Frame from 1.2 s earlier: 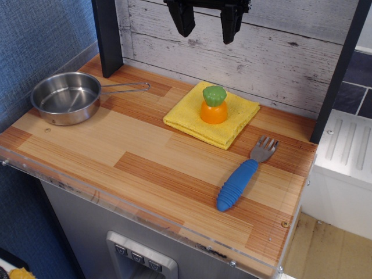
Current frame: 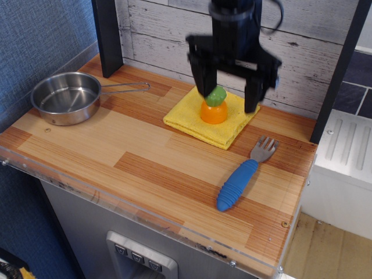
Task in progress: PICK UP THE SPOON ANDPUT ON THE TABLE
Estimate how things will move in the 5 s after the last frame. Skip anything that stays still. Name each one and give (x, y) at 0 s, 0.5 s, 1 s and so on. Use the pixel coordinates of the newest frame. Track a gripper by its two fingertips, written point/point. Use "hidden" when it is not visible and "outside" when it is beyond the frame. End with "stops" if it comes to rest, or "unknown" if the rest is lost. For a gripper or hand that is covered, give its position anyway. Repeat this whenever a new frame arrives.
blue-handled fork: (245, 173) (245, 173) (245, 173) (246, 174) (251, 177) (261, 137) (243, 103) (182, 77) (129, 73) (112, 100) (110, 124)
black robot gripper: (206, 96)/(250, 113) (214, 127)/(253, 145) (222, 158)/(257, 177) (229, 183)/(259, 202) (233, 185)/(253, 200) (242, 153)/(269, 162) (227, 124)/(257, 126) (178, 101)/(202, 93) (133, 96)/(153, 83) (119, 121)/(137, 107) (121, 145)/(136, 131)

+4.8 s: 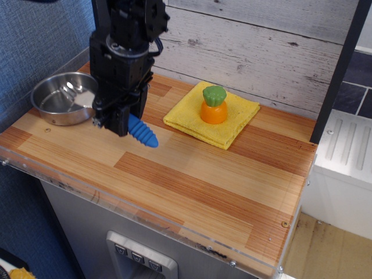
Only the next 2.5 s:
blue-handled fork: (111, 116) (109, 136) (108, 153) (108, 159) stops
black robot gripper: (122, 136)/(137, 121) (120, 157)/(133, 143) (116, 173)/(129, 158) (112, 186)/(130, 160) (114, 173)/(137, 143) (117, 142)/(142, 112)

